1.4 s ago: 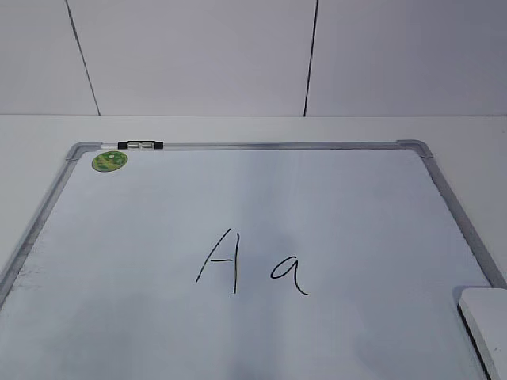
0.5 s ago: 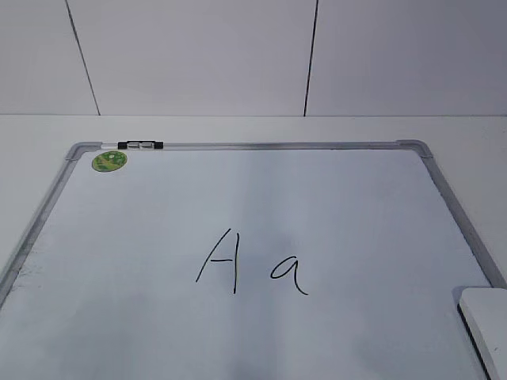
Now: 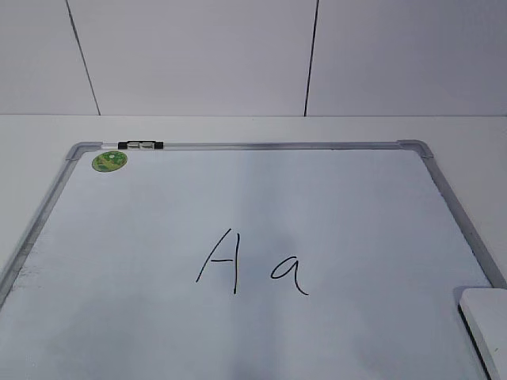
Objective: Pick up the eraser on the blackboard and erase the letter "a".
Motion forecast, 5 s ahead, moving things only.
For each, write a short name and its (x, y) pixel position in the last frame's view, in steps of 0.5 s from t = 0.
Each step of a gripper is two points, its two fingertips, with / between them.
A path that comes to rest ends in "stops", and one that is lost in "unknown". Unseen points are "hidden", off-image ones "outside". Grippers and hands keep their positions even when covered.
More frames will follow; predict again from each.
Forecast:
right gripper: outside outside outside outside outside (502, 296)/(505, 294) (505, 321)/(505, 319) (496, 344)/(505, 342) (484, 350)/(505, 348) (484, 356)/(505, 354) (485, 360)/(505, 358)

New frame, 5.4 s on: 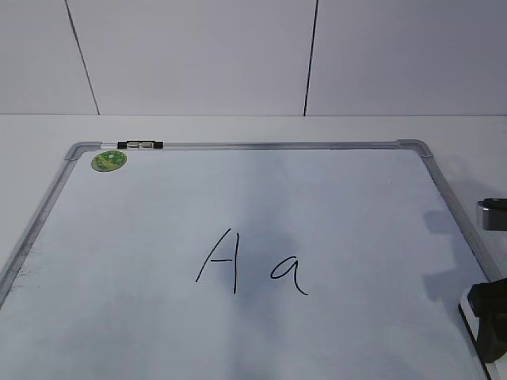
white rectangular eraser: (505, 344) (505, 344) (505, 344) (505, 344) (505, 344) (505, 343) (503, 335) (490, 320) (480, 303) (468, 283) (456, 277)
right gripper: (486, 363)/(505, 360) (486, 363)/(505, 360) (485, 363)/(505, 360) (484, 363)/(505, 360) (484, 363)/(505, 360) (482, 360)/(505, 357) (477, 345)/(505, 342) (460, 323)/(505, 320) (450, 306)/(505, 303) (440, 287)/(505, 283) (428, 284)/(501, 278)

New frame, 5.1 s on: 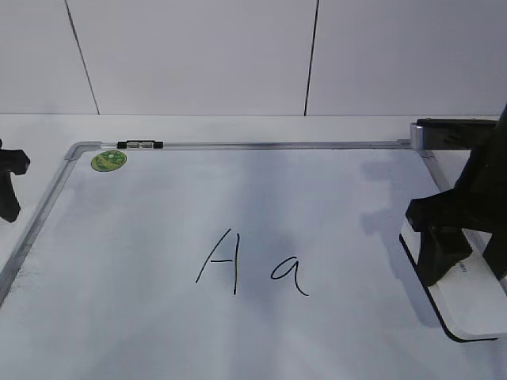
white rectangular eraser: (455, 279) (455, 279) (455, 279) (455, 279) (455, 279) (449, 273) (390, 272) (358, 276) (330, 262) (327, 267) (323, 270)
left gripper: (13, 221)/(4, 221) (19, 241)/(10, 241) (24, 251)/(15, 250) (24, 252)/(5, 255) (24, 253)/(13, 253) stops
right gripper: (427, 286)/(500, 279) (427, 286)/(500, 279) (427, 286)/(500, 279) (427, 286)/(500, 279) (427, 286)/(500, 279) (419, 282)/(489, 273) (363, 279)/(425, 263) (333, 284)/(390, 264) (306, 269)/(359, 251) (303, 275)/(355, 256) (299, 280)/(351, 258)

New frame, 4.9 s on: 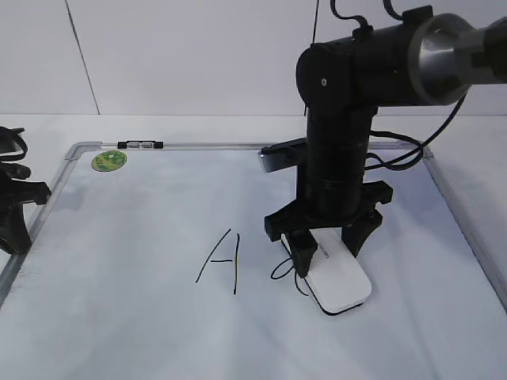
white rectangular eraser: (326, 268) (307, 283) (303, 286) (321, 267) (322, 267) (298, 288) (295, 291) (295, 291) (308, 269) (321, 219) (369, 149)
right gripper: (302, 277)/(354, 256) (283, 292)/(334, 267) (279, 297)/(330, 271) (296, 275)/(349, 259) (298, 276)/(350, 257) (274, 298)/(327, 272) (271, 302)/(324, 275) (270, 301)/(324, 276) (284, 276)/(337, 257) (296, 226)/(351, 208) (342, 154)/(402, 142)

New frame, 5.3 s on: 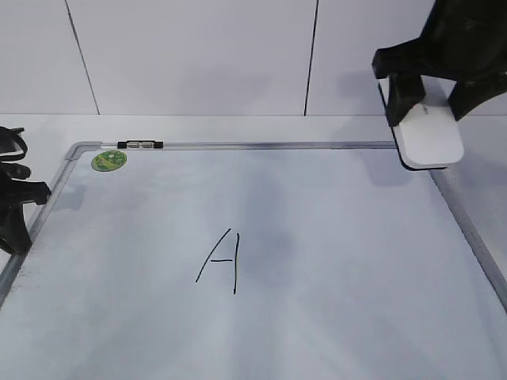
white rectangular eraser: (421, 122) (469, 170) (469, 207) (458, 235) (463, 237) (462, 239) (461, 241) stops
left gripper: (24, 253)/(13, 253) (24, 253)/(13, 253) (24, 253)/(13, 253) (24, 253)/(13, 253) (24, 253)/(13, 253) (24, 253)/(13, 253) (24, 253)/(13, 253) (24, 253)/(13, 253) (24, 253)/(13, 253) (23, 248)/(11, 248) (22, 231)/(2, 229)
right gripper: (392, 126)/(456, 120) (439, 173)/(505, 169) (440, 211)/(505, 205) (431, 239)/(490, 232) (436, 242)/(496, 235) (435, 244)/(495, 237) (433, 246)/(493, 239) (430, 249)/(491, 242) (426, 236)/(489, 230) (421, 196)/(481, 192) (422, 187)/(480, 184)

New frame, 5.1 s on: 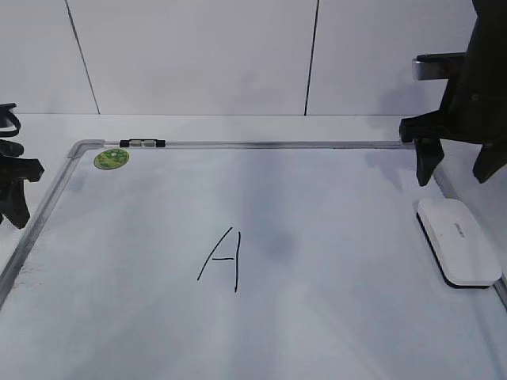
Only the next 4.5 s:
left gripper: (21, 228)/(0, 226) (1, 181)/(0, 181) outside outside outside outside outside outside outside outside
right gripper: (422, 186)/(480, 183) (431, 152)/(486, 150) (463, 90)/(505, 89) outside outside outside outside outside outside outside

